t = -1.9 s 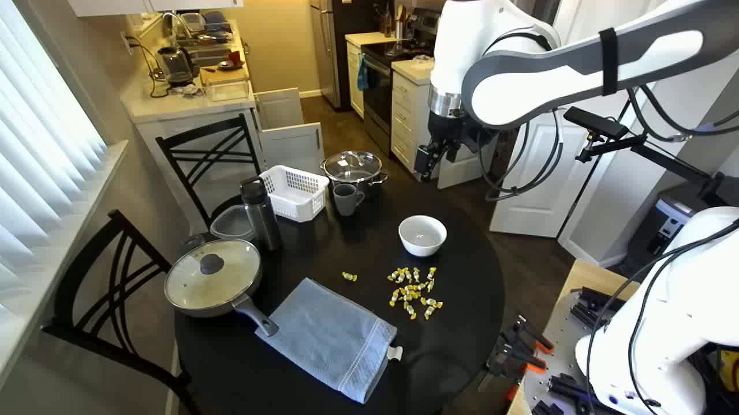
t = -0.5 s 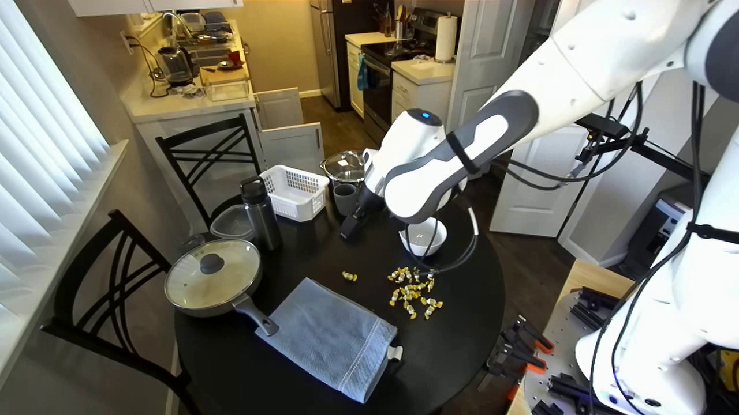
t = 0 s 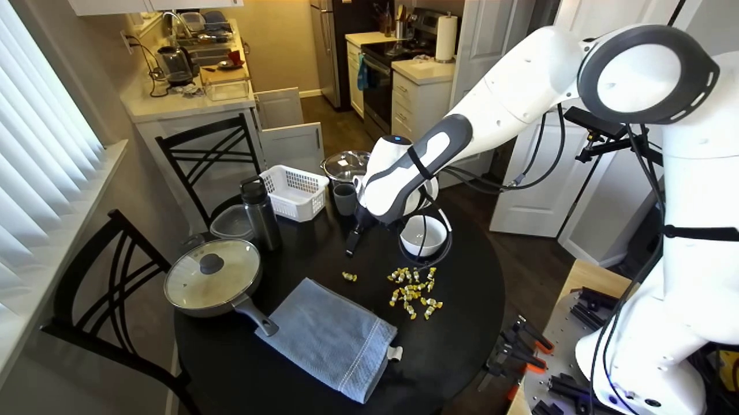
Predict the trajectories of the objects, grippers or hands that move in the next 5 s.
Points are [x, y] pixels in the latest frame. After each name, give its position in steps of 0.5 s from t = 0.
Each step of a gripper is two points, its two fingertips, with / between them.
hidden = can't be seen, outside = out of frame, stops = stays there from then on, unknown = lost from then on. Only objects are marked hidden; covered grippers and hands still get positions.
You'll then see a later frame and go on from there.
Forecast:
yellow wrapped candy: [350, 277] [350, 277] [350, 277] [350, 277] [350, 277] [350, 277] [350, 277] [350, 275] [351, 273] [361, 239] [404, 220]
gripper: [362, 240]/[349, 256] [369, 233]/[358, 253] [365, 238]/[354, 258] [364, 245]/[353, 265] [356, 251]/[345, 270] [348, 261]/[337, 280] [347, 265]/[338, 281] [348, 271]/[344, 278] [349, 273]/[347, 277] [354, 239]/[352, 243] [403, 209]/[401, 213]

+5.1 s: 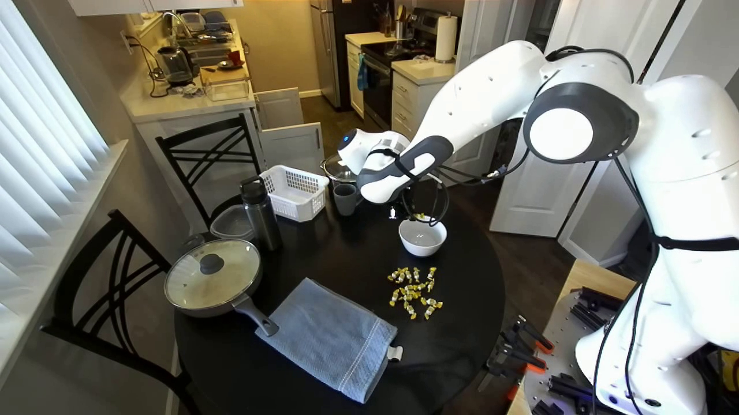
yellow wrapped candy: [417, 217] [426, 228] [425, 234] [419, 238] [417, 240] [417, 240] hidden hidden hidden hidden hidden
gripper: [415, 215]/[414, 219] [434, 230]/[432, 235] [420, 224]/[418, 230] [416, 216]/[409, 234] [382, 221]/[373, 245] [376, 226]/[369, 251] [364, 229]/[360, 256] [373, 239]/[377, 267] [391, 272]/[403, 300] [393, 283]/[407, 309] [391, 287]/[405, 312]

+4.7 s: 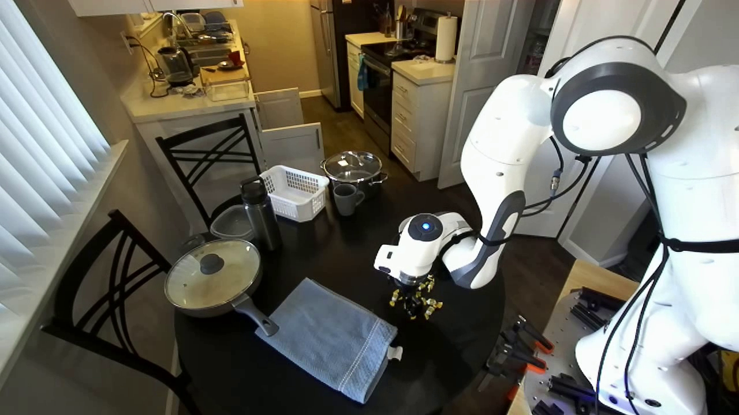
yellow wrapped candy: [395, 297] [395, 297] [395, 297] [396, 297] [397, 296] [398, 273] [411, 227] [435, 219] [425, 242] hidden hidden
gripper: [393, 286]/[407, 311] [390, 286]/[403, 311] [392, 286]/[400, 311] [390, 292]/[393, 305] [387, 298]/[387, 299] [386, 275]/[386, 276] [406, 223]/[406, 224] [431, 213]/[431, 213] [425, 213]/[424, 224] [410, 237]/[410, 261] [419, 277]/[420, 303]

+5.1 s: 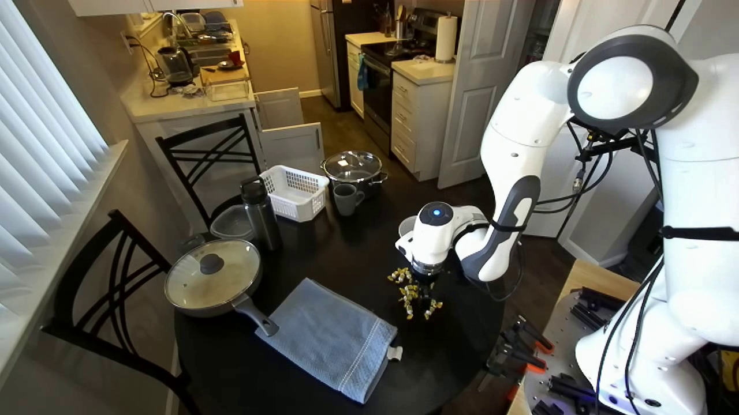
yellow wrapped candy: [409, 310] [409, 310] [406, 306] [403, 303] [399, 302] [396, 300] [391, 284] [398, 253] [421, 225] [435, 220] [419, 239]
gripper: [420, 280]/[422, 306] [414, 278]/[416, 303] [409, 279]/[410, 304] [404, 286]/[405, 303] [400, 295]/[400, 301] [397, 293]/[398, 296] [391, 279]/[391, 281] [398, 248]/[398, 250] [432, 206]/[431, 208] [444, 201]/[443, 208] [426, 222]/[428, 243]

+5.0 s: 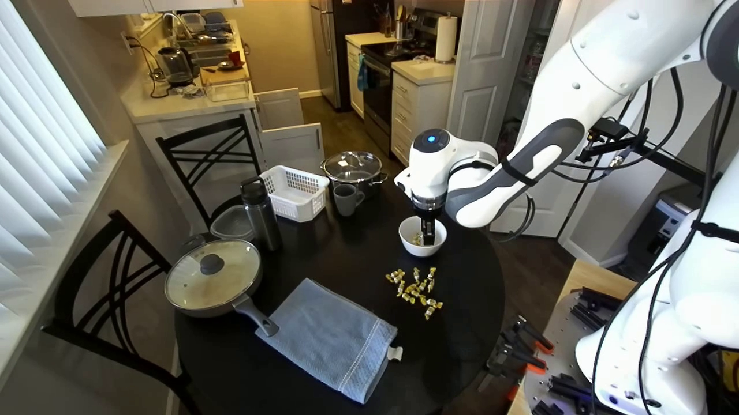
gripper: [426, 222]/[428, 243] [417, 255]/[425, 280] [419, 274]/[428, 298] [411, 278]/[419, 303] [405, 287]/[410, 304] [400, 294]/[401, 299] [398, 298]/[398, 298] [393, 294]/[393, 294] [387, 277]/[389, 286] [389, 276]/[394, 296] [394, 280]/[399, 299]

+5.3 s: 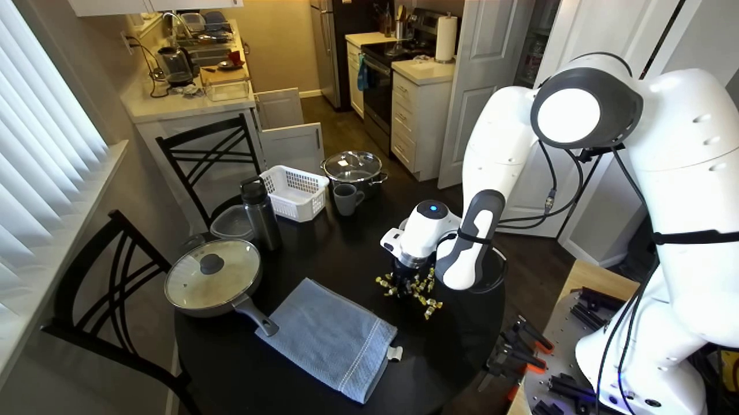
yellow wrapped candy: [391, 292] [394, 272] [397, 253] [400, 235] [407, 236] [414, 237] [418, 237] hidden hidden hidden hidden
gripper: [394, 285]/[397, 297] [394, 289]/[395, 293] [391, 277]/[393, 281] [407, 230]/[407, 234] [444, 216]/[444, 220] [441, 222]/[440, 226] [433, 218]/[432, 231] [411, 227]/[409, 251] [407, 271]/[409, 297] [414, 279]/[414, 304] [412, 275]/[412, 298]

